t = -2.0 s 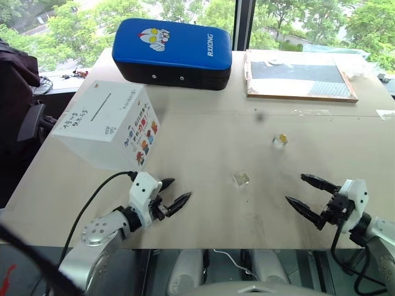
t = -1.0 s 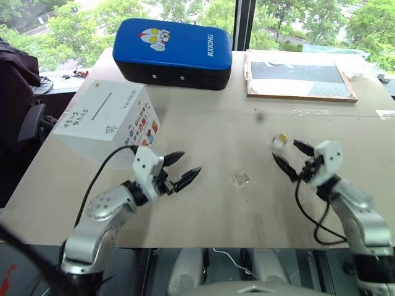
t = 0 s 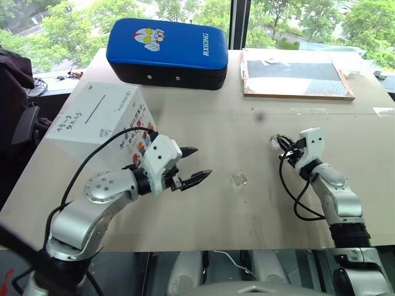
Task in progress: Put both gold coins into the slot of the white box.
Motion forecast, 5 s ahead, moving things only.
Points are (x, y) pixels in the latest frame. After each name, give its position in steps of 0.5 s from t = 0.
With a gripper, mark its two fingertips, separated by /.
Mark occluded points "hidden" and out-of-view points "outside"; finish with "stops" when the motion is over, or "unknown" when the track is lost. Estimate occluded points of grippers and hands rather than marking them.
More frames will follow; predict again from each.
gold coin: (280, 138) (246, 123) (229, 118) (223, 122) (220, 126) (214, 124) (210, 121) (216, 139) (227, 162) (230, 158) (230, 158)
left gripper: (198, 149)/(212, 171) (212, 115)/(223, 117) (218, 106)/(224, 103) (218, 109)/(222, 105) (217, 111)/(220, 107) (210, 109)/(213, 104) (207, 112)/(208, 108) (207, 114)/(208, 111) (202, 118)/(205, 115) (185, 120)/(188, 118) (182, 154)/(196, 172)
right gripper: (280, 136)/(276, 138) (246, 121)/(242, 121) (229, 116)/(225, 115) (224, 121)/(220, 120) (221, 125)/(217, 124) (214, 123)/(210, 121) (214, 120)/(210, 111) (214, 117)/(207, 112) (222, 114)/(211, 112) (233, 114)/(221, 114) (235, 135)/(222, 155)

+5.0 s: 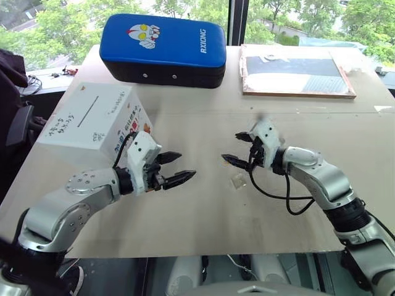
gold coin: (230, 158) (230, 158) (228, 151) (209, 121) (218, 110) (212, 105) (209, 102) (206, 103) (200, 97) (163, 74) (102, 79)
left gripper: (182, 154)/(196, 172) (184, 154)/(198, 174) (184, 148)/(198, 165) (182, 125)/(194, 126) (196, 103)/(218, 117) (206, 105)/(217, 113) (204, 100)/(216, 109) (200, 96)/(208, 105) (197, 95)/(201, 98) (160, 75)/(166, 77) (101, 80)/(105, 82)
right gripper: (235, 135)/(222, 155) (234, 146)/(225, 164) (228, 148)/(224, 153) (208, 118)/(204, 123) (217, 109)/(214, 105) (209, 105)/(207, 99) (208, 102)/(206, 95) (205, 103)/(203, 96) (208, 98)/(205, 92) (216, 85)/(212, 88) (208, 104)/(202, 135)

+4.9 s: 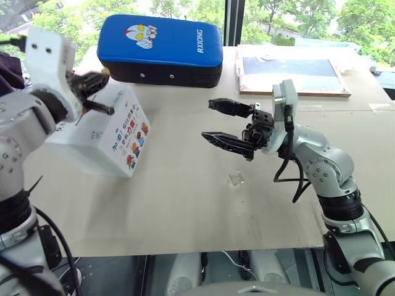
gold coin: (105, 73) (88, 104) (87, 106) hidden hidden hidden hidden hidden hidden hidden hidden
gold coin: (240, 178) (240, 178) (240, 178) (240, 178) (240, 178) (239, 175) (222, 148) (208, 123) (196, 106) (195, 106) (169, 88)
left gripper: (104, 73)/(109, 76) (88, 104)/(93, 107) (87, 107)/(91, 109) (73, 107)/(98, 106) (138, 124)/(162, 141) (163, 146)/(181, 170) (177, 132)/(194, 149) (184, 114)/(194, 120) (189, 101)/(193, 97) (189, 102)/(191, 98) (162, 83)/(165, 81)
right gripper: (209, 104)/(201, 134) (207, 105)/(203, 142) (207, 102)/(202, 138) (214, 100)/(204, 130) (236, 136)/(226, 162) (238, 166)/(235, 174) (222, 146)/(220, 149) (208, 122)/(205, 122) (197, 106)/(194, 104) (196, 106)/(193, 104) (211, 97)/(198, 104)

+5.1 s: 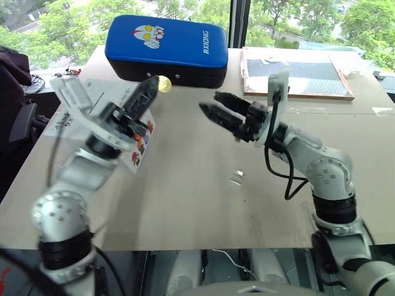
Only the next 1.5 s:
gold coin: (163, 84) (111, 85) (88, 102) hidden
left gripper: (155, 78)/(158, 76) (109, 78)/(113, 80) (86, 96)/(90, 97) (67, 98)/(94, 97)
right gripper: (214, 95)/(199, 104) (208, 107)/(199, 140) (210, 105)/(200, 136) (213, 103)/(202, 134)

